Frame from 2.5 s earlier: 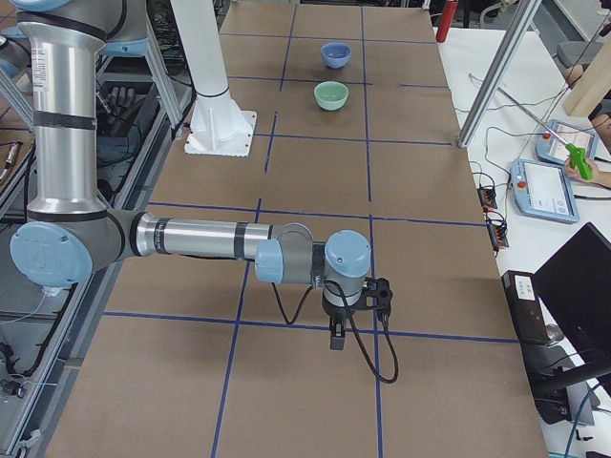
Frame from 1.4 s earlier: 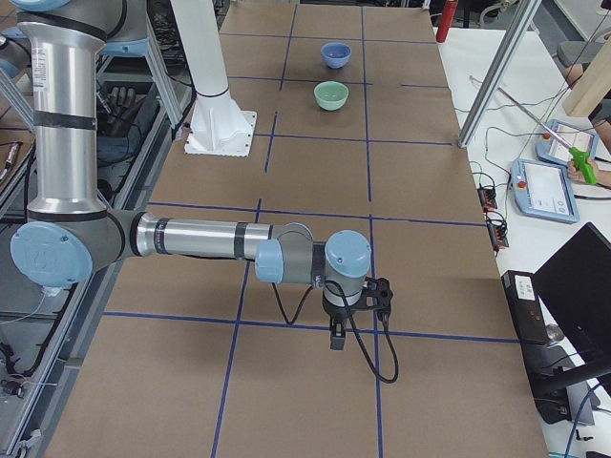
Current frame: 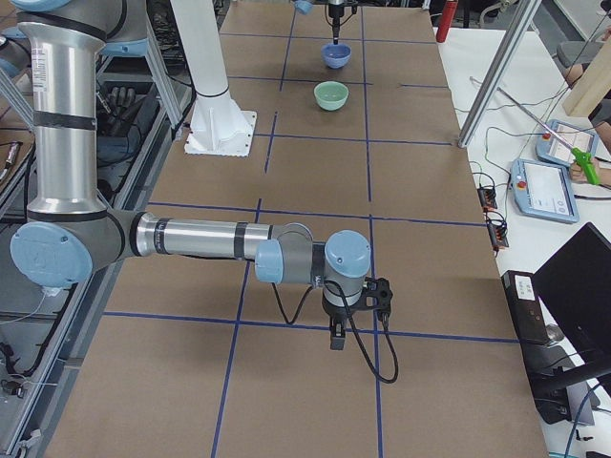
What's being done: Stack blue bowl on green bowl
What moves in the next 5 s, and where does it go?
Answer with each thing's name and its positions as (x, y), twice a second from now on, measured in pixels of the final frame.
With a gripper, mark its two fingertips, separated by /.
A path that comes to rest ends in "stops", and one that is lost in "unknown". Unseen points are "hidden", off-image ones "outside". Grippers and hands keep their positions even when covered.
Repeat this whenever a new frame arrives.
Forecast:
blue bowl: (335, 55) (335, 55) (335, 50) (335, 42) (336, 37) (337, 32) (338, 37) (337, 61) (335, 77) (334, 80) (333, 84)
left gripper: (336, 45)/(336, 40) (335, 50)/(335, 47) (335, 47)/(335, 44) (336, 37)/(336, 35) (336, 33)/(336, 31) (336, 28)/(336, 26) (336, 33)/(336, 31) (334, 57)/(334, 55) (333, 72)/(333, 71) (331, 75)/(331, 73) (335, 69)/(335, 66)

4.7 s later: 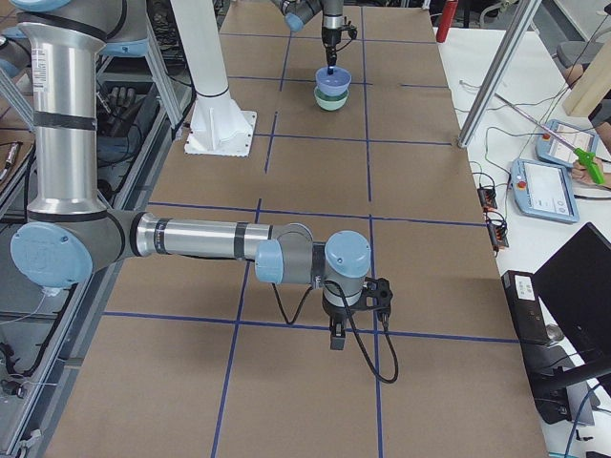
left gripper: (330, 75)/(330, 73) (338, 66)/(338, 62) (345, 56)/(345, 51) (351, 33)/(351, 29) (355, 15)/(355, 10) outside outside outside outside outside outside

